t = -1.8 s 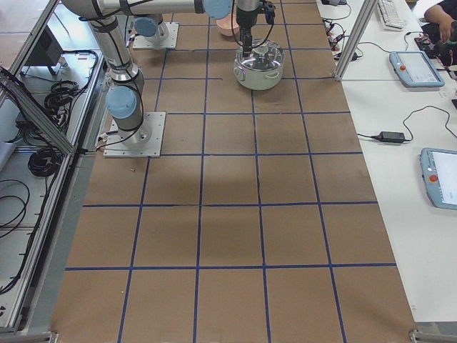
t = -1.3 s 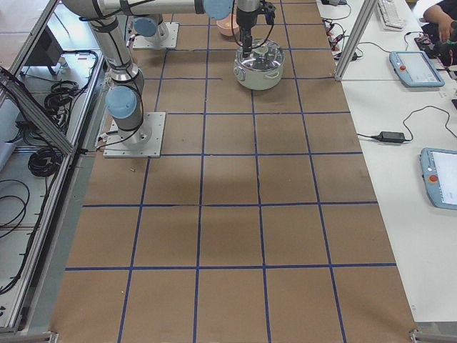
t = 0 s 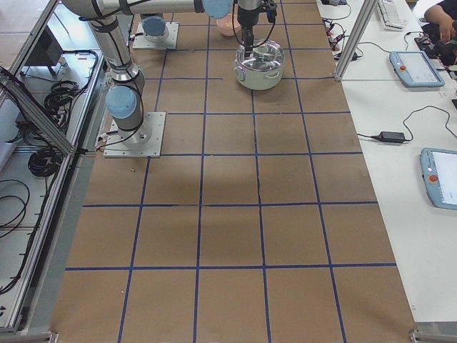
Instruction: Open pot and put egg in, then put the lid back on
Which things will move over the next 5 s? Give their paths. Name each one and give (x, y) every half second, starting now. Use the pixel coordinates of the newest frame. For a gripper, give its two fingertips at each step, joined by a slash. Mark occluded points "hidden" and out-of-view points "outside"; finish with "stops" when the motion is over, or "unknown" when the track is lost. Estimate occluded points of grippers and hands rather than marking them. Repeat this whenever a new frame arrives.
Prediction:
robot's left gripper: outside/(235, 4) (230, 7)/(231, 16) (230, 12)/(230, 21) (231, 16)/(229, 24) (231, 17)/(229, 25) (232, 18)/(229, 26) (231, 19)/(228, 27) (230, 21)/(226, 28) (229, 22)/(226, 30) stops

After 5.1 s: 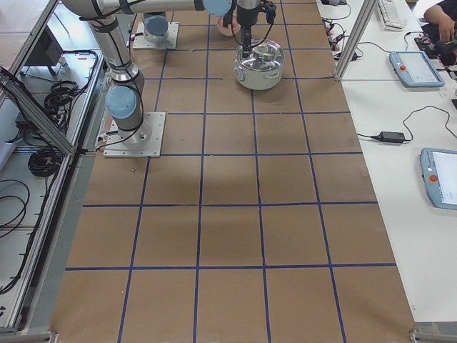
glass pot lid: (260, 54) (260, 54) (260, 54) (260, 54) (260, 54) (260, 54) (260, 53) (259, 51) (259, 49) (251, 48) (241, 52)
robot's left gripper: (228, 24)/(225, 31) (227, 26)/(225, 31) (227, 27)/(225, 31) (228, 27)/(226, 31) (233, 19)/(231, 22) (236, 8)/(235, 11) (237, 6)/(235, 9) (236, 5)/(235, 8) (235, 4)/(234, 7) (237, 3)/(237, 7) (249, 17)/(249, 21)
robot's right gripper: (244, 43)/(245, 57) (247, 41)/(249, 55) (252, 41)/(253, 55) (264, 41)/(267, 54) (264, 34)/(265, 47) (260, 39)/(261, 50) (263, 42)/(264, 53) (263, 45)/(264, 53) (263, 44)/(263, 50) (257, 33)/(258, 40) (244, 45)/(246, 52)

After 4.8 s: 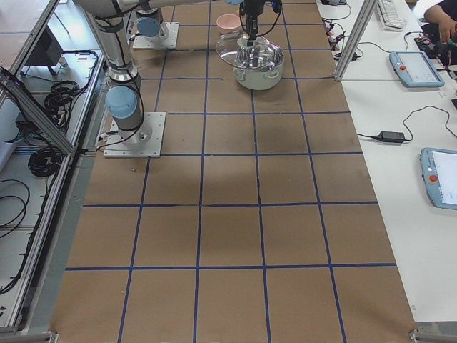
glass pot lid: (243, 49) (238, 57) (237, 59) (237, 58) (238, 56) (249, 51) (259, 47) (260, 49) (261, 51) (260, 53) (259, 55)
brown egg: hidden (259, 34) (258, 39) (256, 48) (254, 57) stops
robot's left gripper: (242, 11)/(242, 15) (256, 26)/(257, 30) (257, 39)/(258, 43) (258, 38)/(259, 44) outside/(254, 6) outside outside outside stops
robot's right gripper: (249, 38)/(250, 46) (242, 48)/(245, 56) (241, 46)/(243, 54) (241, 45)/(243, 53) (242, 44)/(244, 52) (255, 37)/(258, 44) (261, 37)/(263, 44) (262, 41)/(265, 47) (263, 42)/(266, 48) (262, 45)/(265, 51) (261, 45)/(264, 52)

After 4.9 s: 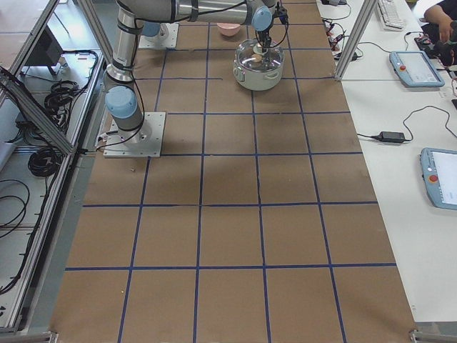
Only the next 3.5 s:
robot's right gripper: (261, 45)/(264, 52) (262, 45)/(265, 52) (255, 30)/(260, 42) (235, 29)/(240, 42) (231, 38)/(234, 51) stops

